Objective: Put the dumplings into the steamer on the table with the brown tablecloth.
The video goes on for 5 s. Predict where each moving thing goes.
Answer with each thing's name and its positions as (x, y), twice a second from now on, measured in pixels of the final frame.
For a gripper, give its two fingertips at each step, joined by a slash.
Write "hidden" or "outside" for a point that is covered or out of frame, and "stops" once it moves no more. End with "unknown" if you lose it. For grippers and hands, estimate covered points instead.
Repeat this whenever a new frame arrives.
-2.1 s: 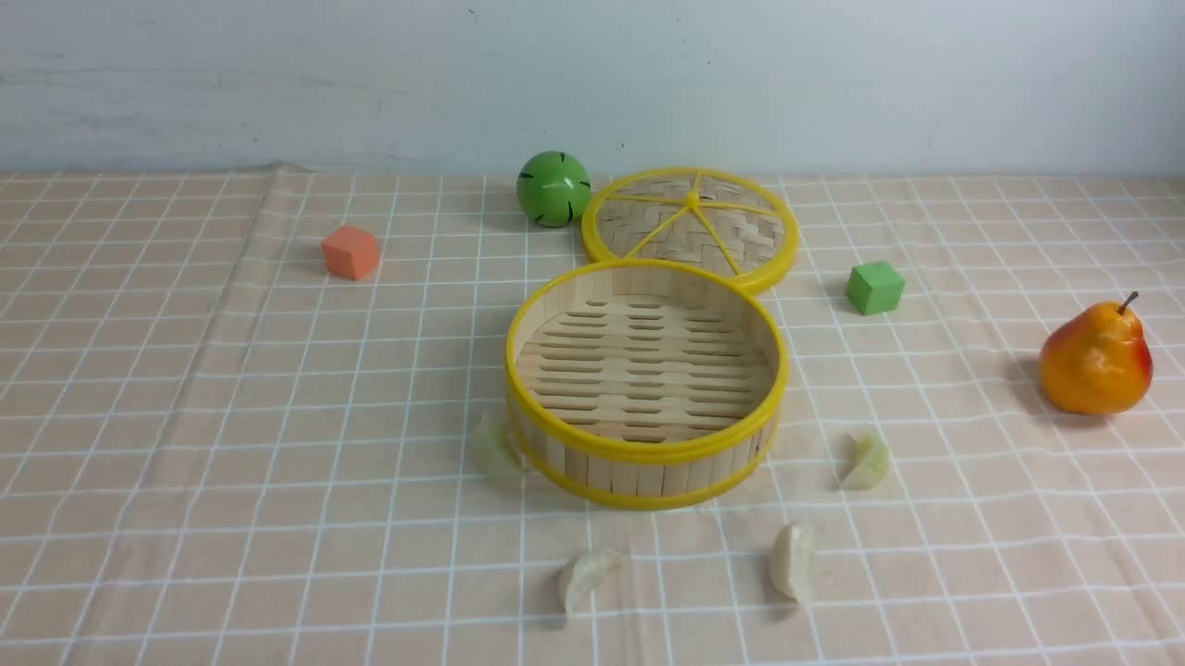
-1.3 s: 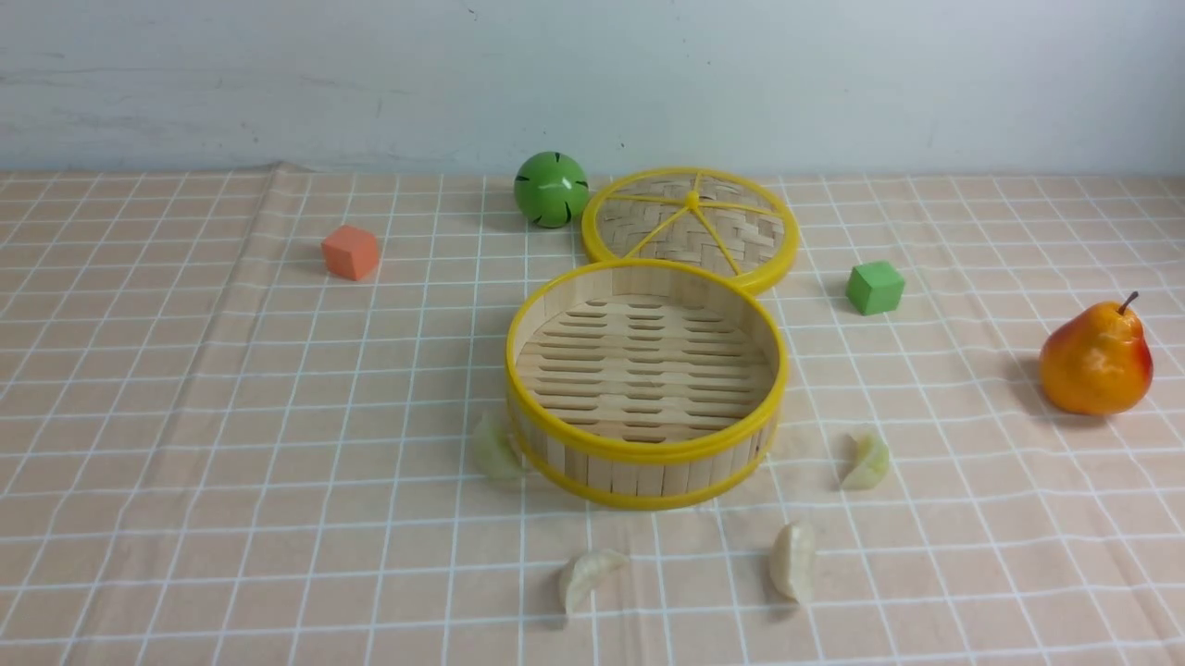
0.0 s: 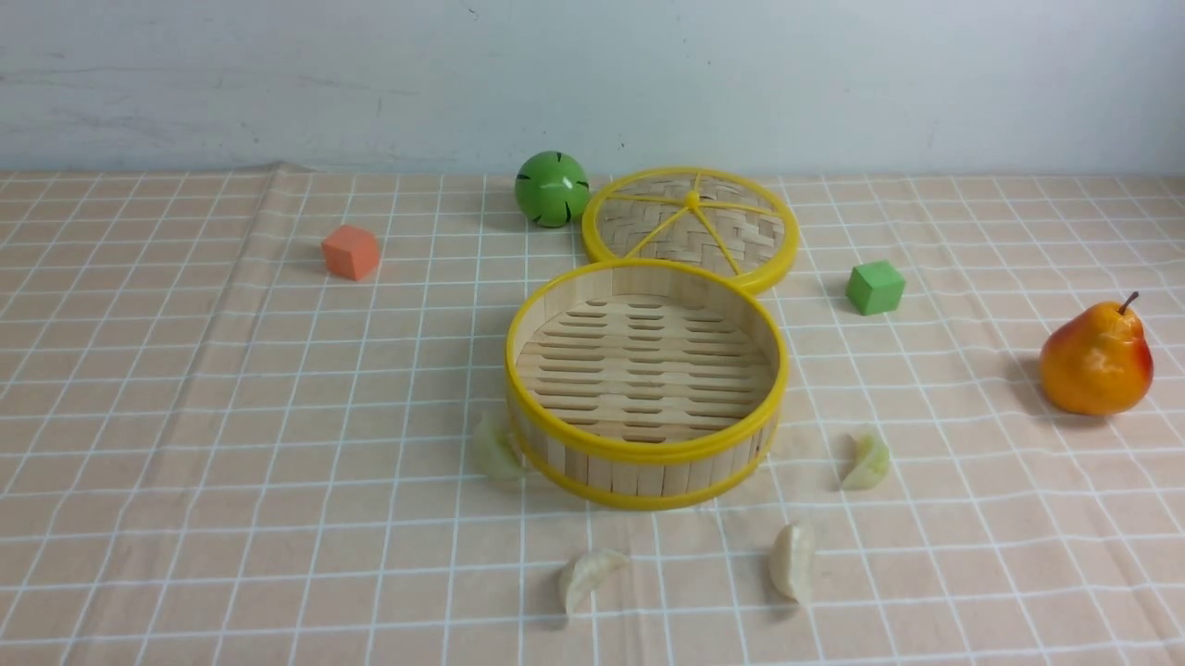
pale green dumpling: (496, 451) (496, 451) (496, 451) (496, 451) (496, 451) (496, 451) (496, 453) (485, 462) (566, 388) (670, 329) (681, 363)
robot's left gripper: outside (8, 645)/outside (16, 608)/(10, 576) (20, 586)/(20, 586) (285, 528)/(311, 529) (420, 463)/(489, 457) (455, 455)/(517, 448) (480, 457)/(506, 453) (491, 330)/(520, 330) (686, 292)/(713, 294) (675, 361)/(706, 366)
robot's right gripper: outside outside outside (1167, 465)/(1167, 465) outside outside outside outside outside outside outside

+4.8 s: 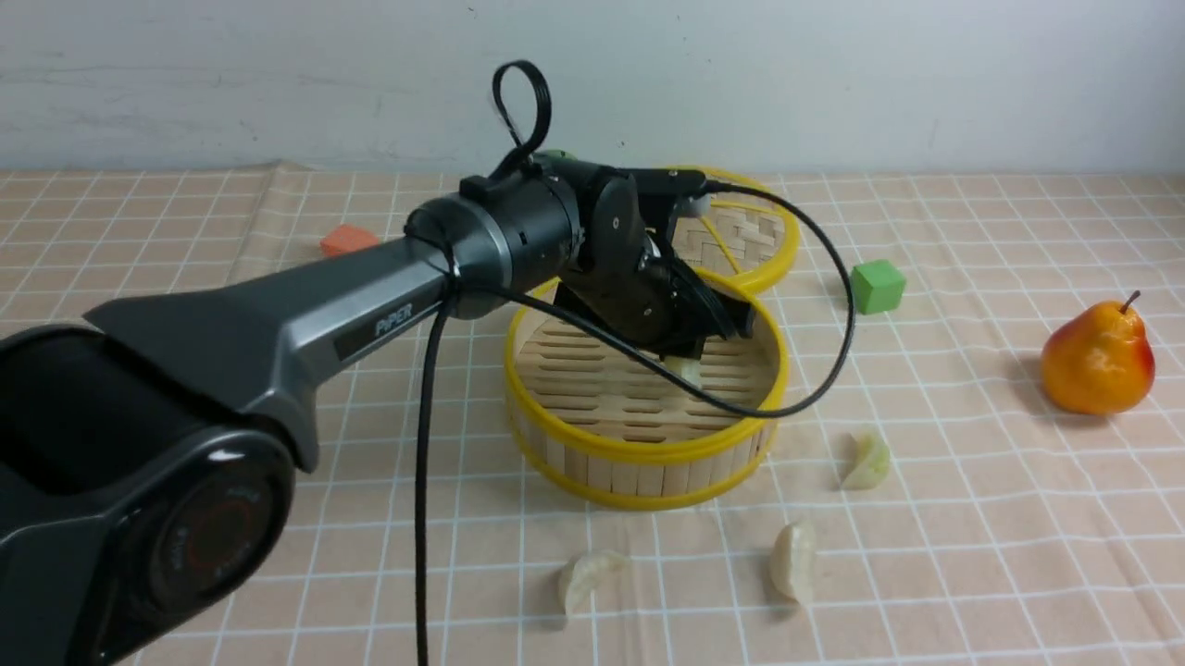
white dumpling: (589, 579) (589, 579) (589, 579) (589, 579) (584, 583) (588, 524) (627, 367) (589, 364) stops
robot's left gripper: (685, 346)/(710, 349) (635, 318)/(698, 330) (539, 303)/(620, 331) (527, 557)/(594, 603) (552, 564)/(601, 610) (575, 530)/(599, 550) (614, 349)/(641, 360) (581, 365)/(605, 373) (555, 259)/(612, 272) (436, 62)/(450, 65) (246, 197)/(246, 197)
robot's right gripper: outside outside outside outside outside outside outside outside/(1183, 663) (1134, 631)/(1156, 615) (891, 540)/(924, 519) (768, 579)/(850, 546)

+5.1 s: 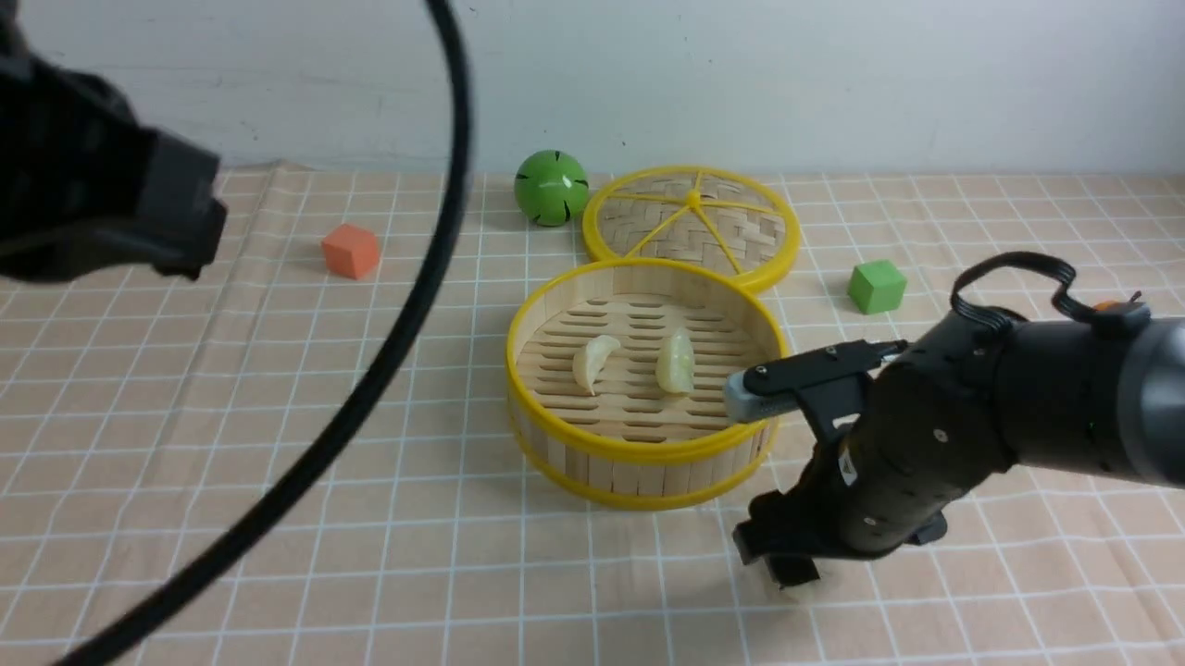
white dumpling: (792, 562) (790, 545) (750, 440) (668, 420) (629, 407) stops
pale green dumpling: hidden hidden (866, 461) (866, 461) (866, 461) (866, 461) (868, 461) (872, 455) (807, 361) (730, 359) (713, 357)
robot's left gripper: (206, 233)/(206, 233) (102, 389)/(102, 389) (66, 388)/(66, 388) (46, 396)/(46, 396) (37, 393)/(37, 393) (26, 397)/(29, 398) (23, 396)/(28, 397) (15, 391)/(23, 394) (14, 391)/(22, 394) (12, 391)/(24, 394) outside
robot's right gripper: (767, 569)/(848, 542) (769, 570)/(809, 557) (703, 405)/(741, 388) (617, 413)/(651, 401) (615, 357)/(680, 334) (818, 368)/(891, 331) (858, 424)/(933, 422) (850, 468)/(887, 467) (760, 327)/(789, 322) (699, 354)/(725, 349) (702, 332)/(750, 325)

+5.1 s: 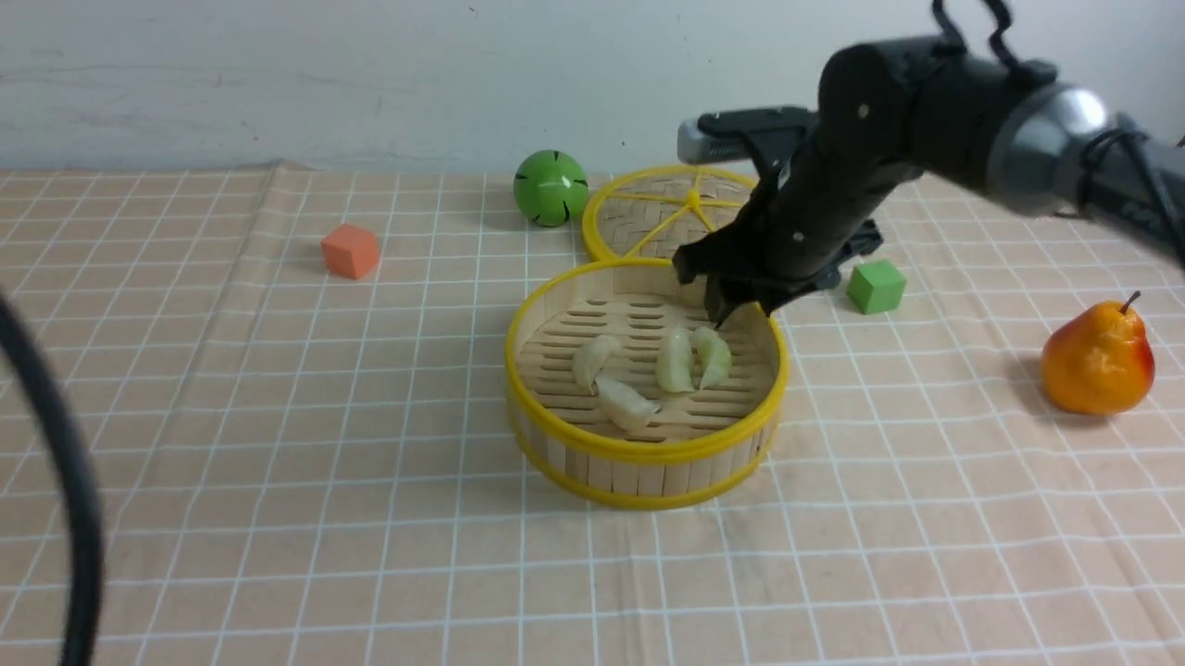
robot's right gripper: (710, 313)/(758, 305) (788, 198)/(809, 193) (1030, 306)/(1039, 299) (1085, 371)/(1095, 360) (1133, 409)/(1133, 409) outside outside outside stops

